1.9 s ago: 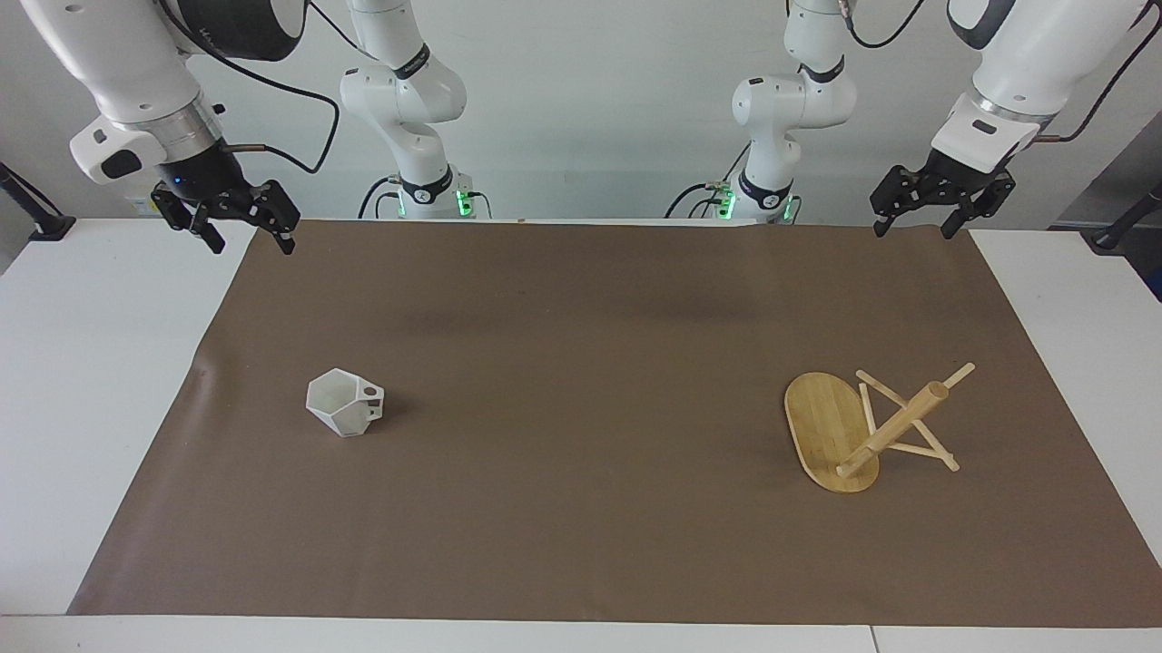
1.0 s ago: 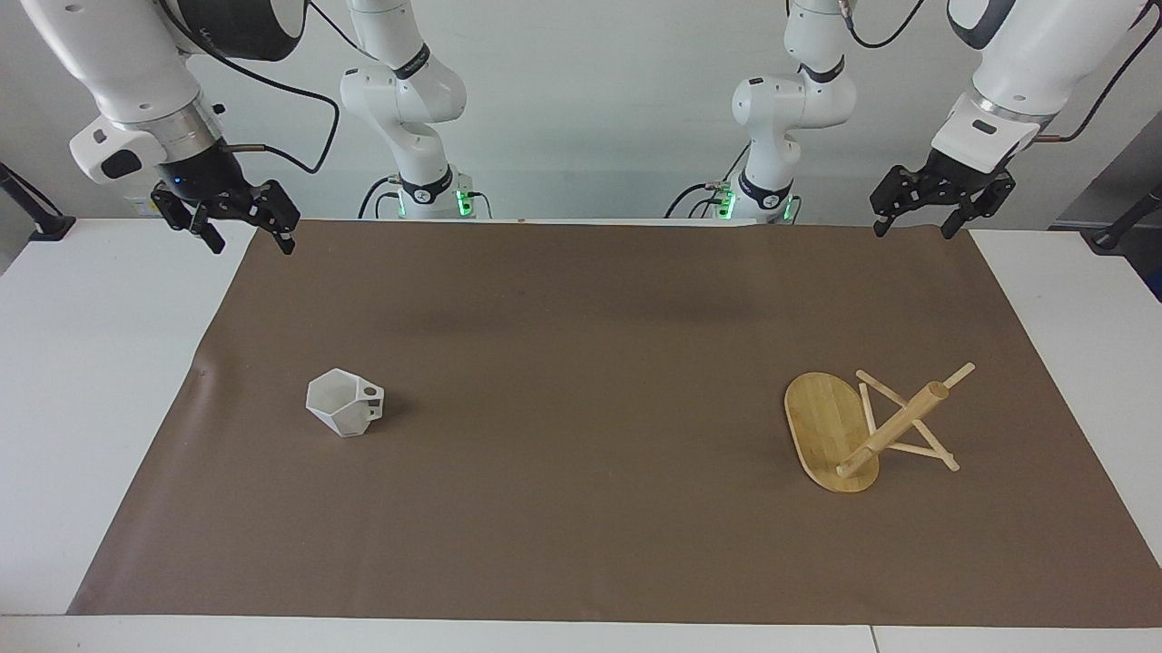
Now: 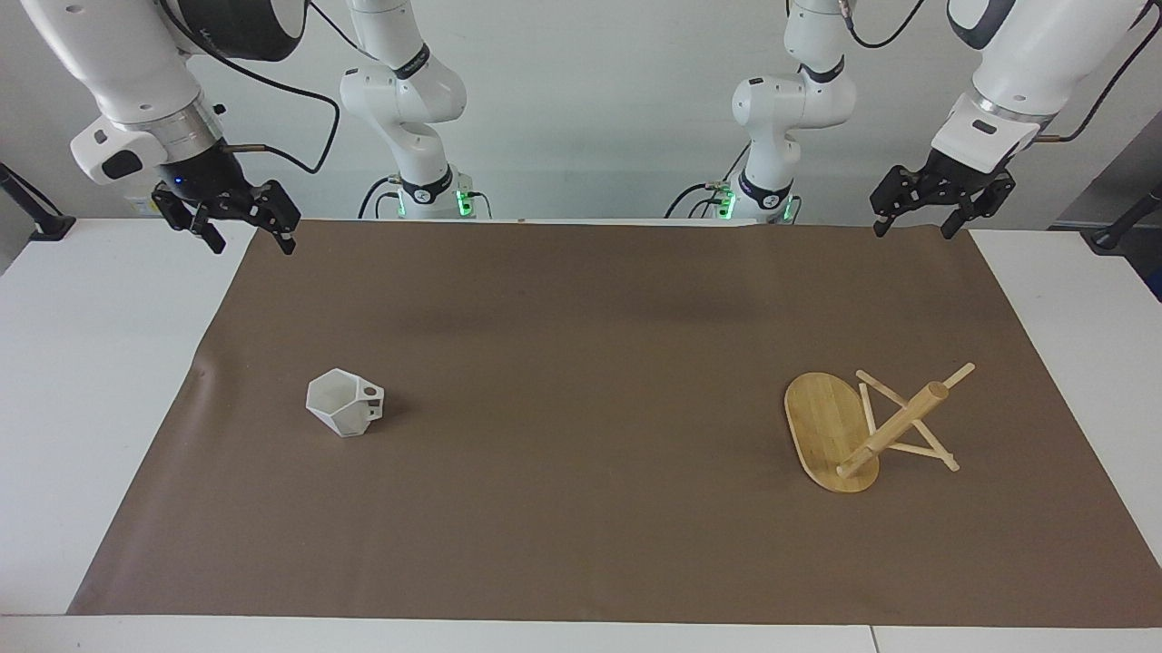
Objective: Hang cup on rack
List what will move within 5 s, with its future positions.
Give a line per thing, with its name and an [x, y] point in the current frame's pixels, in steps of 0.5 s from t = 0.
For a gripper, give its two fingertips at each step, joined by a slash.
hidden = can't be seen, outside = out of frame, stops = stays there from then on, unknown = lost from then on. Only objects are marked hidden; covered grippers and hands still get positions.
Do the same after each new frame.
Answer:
robot's right gripper: [223, 249]/[288, 250] [223, 249]/[288, 250] [220, 263]/[286, 264] [239, 295]/[300, 296] [264, 349]/[321, 350] [268, 369]/[325, 370] [274, 379]/[330, 380] [280, 386]/[334, 387] [284, 388]/[336, 389] [298, 392]/[327, 393] [308, 393]/[318, 393]

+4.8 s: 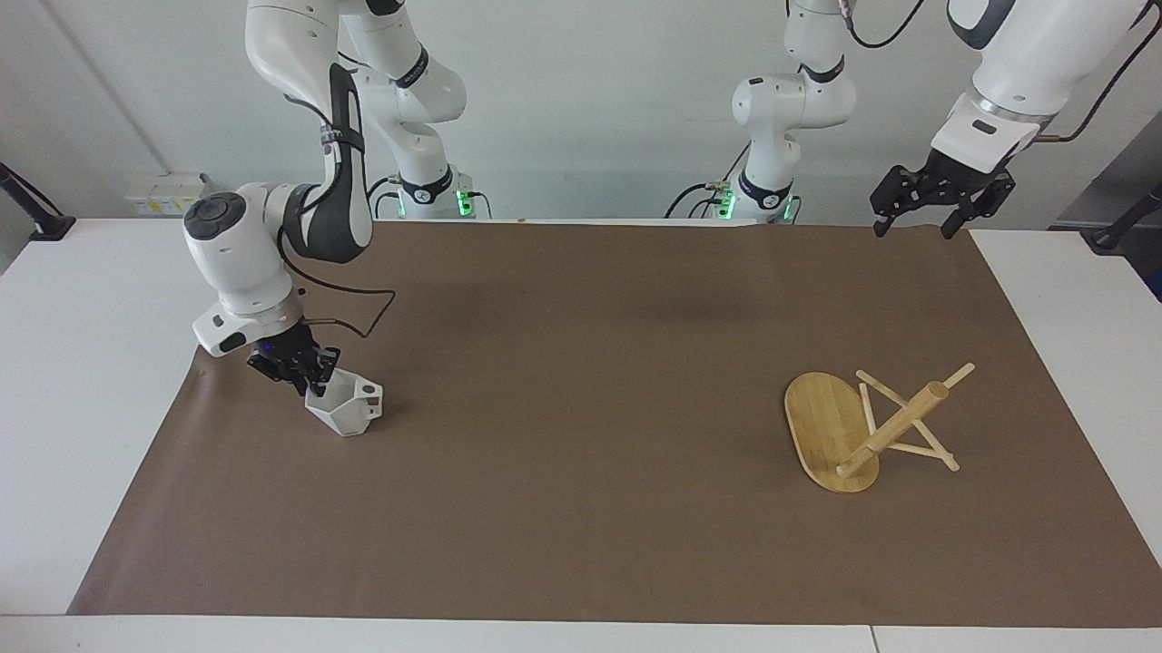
white hexagonal cup: [341, 401] [341, 401] [341, 401] [347, 397] [393, 366] [465, 328] [578, 268] [654, 223] [684, 216] [711, 211] [717, 214]
robot's left gripper: [882, 231]/[945, 232] [882, 231]/[945, 232] [882, 231]/[945, 232] [881, 231]/[945, 232] [875, 228]/[933, 221] [826, 217]/[858, 190] [813, 228]/[808, 188] [826, 250]/[799, 205] [791, 260]/[769, 212] [738, 264]/[722, 216] [731, 257]/[718, 211]
robot's right gripper: [305, 393]/[321, 393] [312, 393]/[315, 393] [312, 393]/[315, 393] [316, 388]/[319, 388] [347, 366]/[350, 366] [426, 328]/[429, 327] [553, 261]/[556, 260] [630, 218]/[633, 217] [644, 214]/[647, 213] [676, 211]/[679, 209] [678, 213]/[681, 212]

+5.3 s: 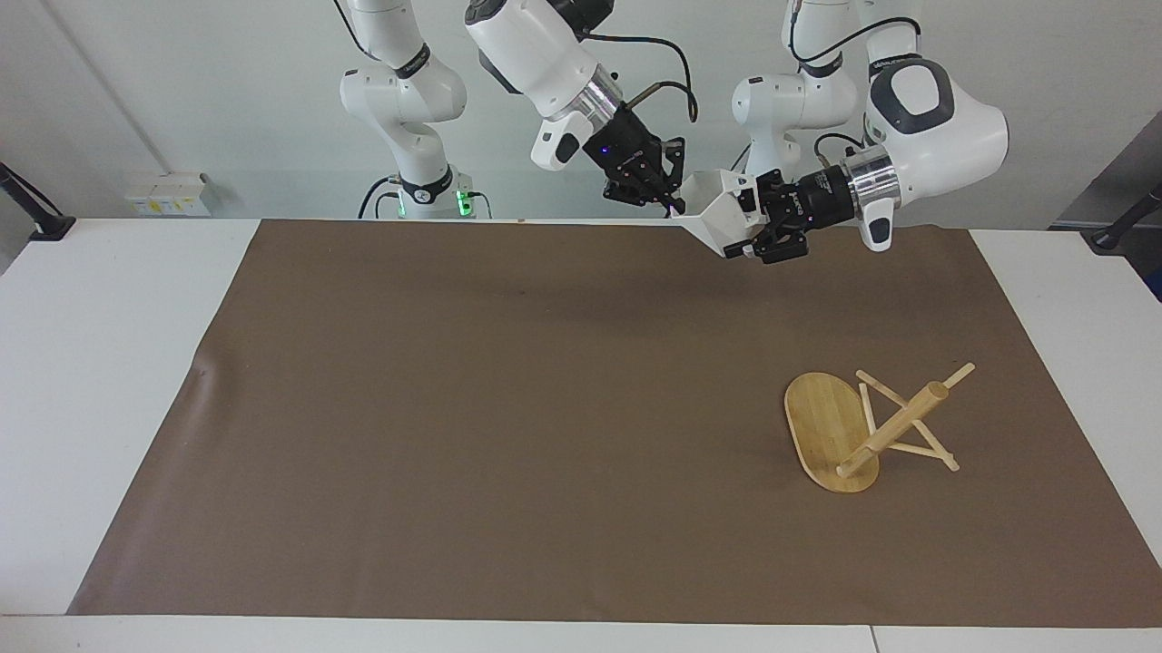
white hexagonal cup: [717, 212] [717, 212] [718, 209] [726, 221] [749, 258] [770, 312] [790, 355] [814, 380] [830, 396] [846, 402] [861, 409]
robot's left gripper: [727, 253]/[717, 216] [726, 251]/[717, 219] [725, 249]/[717, 217] [740, 259]/[732, 228] [773, 284]/[758, 250] [812, 329]/[782, 299] [818, 365]/[783, 338] [844, 387]/[804, 362] [855, 397]/[814, 374] [863, 401]/[822, 380] [871, 405]/[830, 387]
robot's right gripper: [679, 213]/[682, 211] [679, 212]/[683, 211] [661, 220]/[695, 202] [646, 225]/[699, 195] [628, 237]/[681, 209] [550, 279]/[602, 258] [445, 314]/[505, 301] [358, 327]/[419, 311] [273, 326]/[338, 315] [217, 311]/[287, 307] [218, 277]/[285, 277]

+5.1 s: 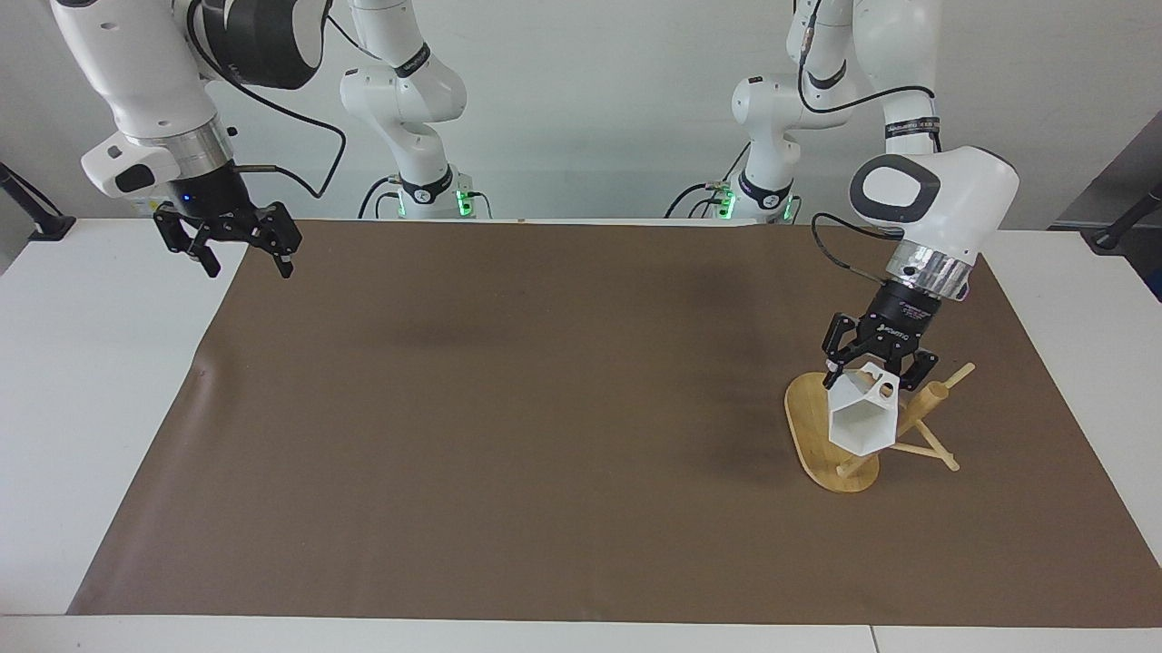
robot's left gripper: [873, 406]/[832, 389] [880, 408]/[840, 394] [889, 406]/[833, 387] [876, 401]/[822, 379] [890, 370]/[834, 343] [911, 337]/[854, 306] [942, 332]/[897, 295] [934, 325]/[933, 291] [920, 304]/[953, 281] [916, 266]/[969, 254] [894, 232]/[956, 227]
robot's right gripper: [218, 274]/[285, 274] [223, 256]/[289, 257] [235, 248]/[298, 253] stops

